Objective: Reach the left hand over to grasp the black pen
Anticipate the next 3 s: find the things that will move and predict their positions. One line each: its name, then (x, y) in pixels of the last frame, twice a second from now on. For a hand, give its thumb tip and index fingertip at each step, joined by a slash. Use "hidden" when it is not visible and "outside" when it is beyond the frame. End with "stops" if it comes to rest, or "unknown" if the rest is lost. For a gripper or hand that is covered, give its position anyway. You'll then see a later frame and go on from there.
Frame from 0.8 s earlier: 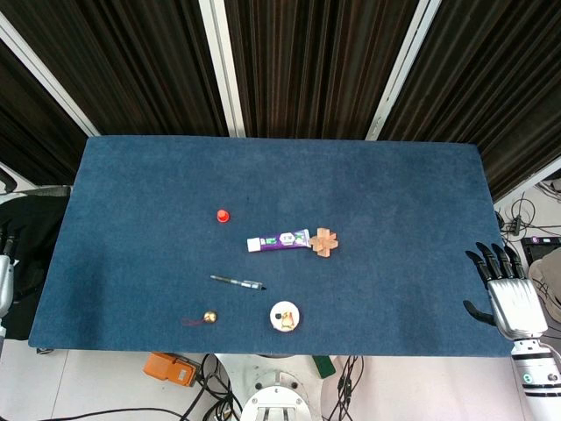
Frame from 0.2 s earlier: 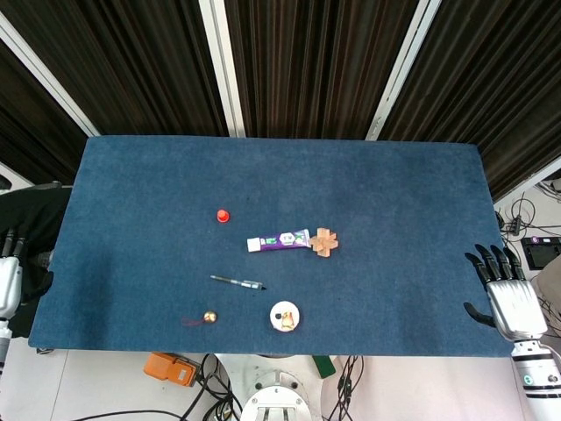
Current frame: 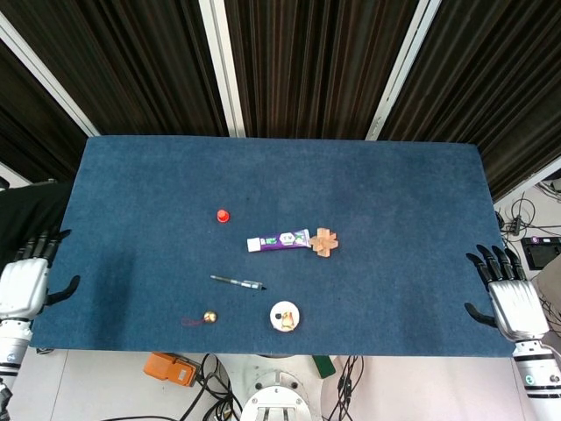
left robot hand: (78, 276)/(70, 231) (156, 285)/(160, 243) (201, 284)/(211, 250) (218, 286)/(226, 262) (228, 291)/(234, 276) (234, 290)/(238, 280) (239, 289)/(242, 283)

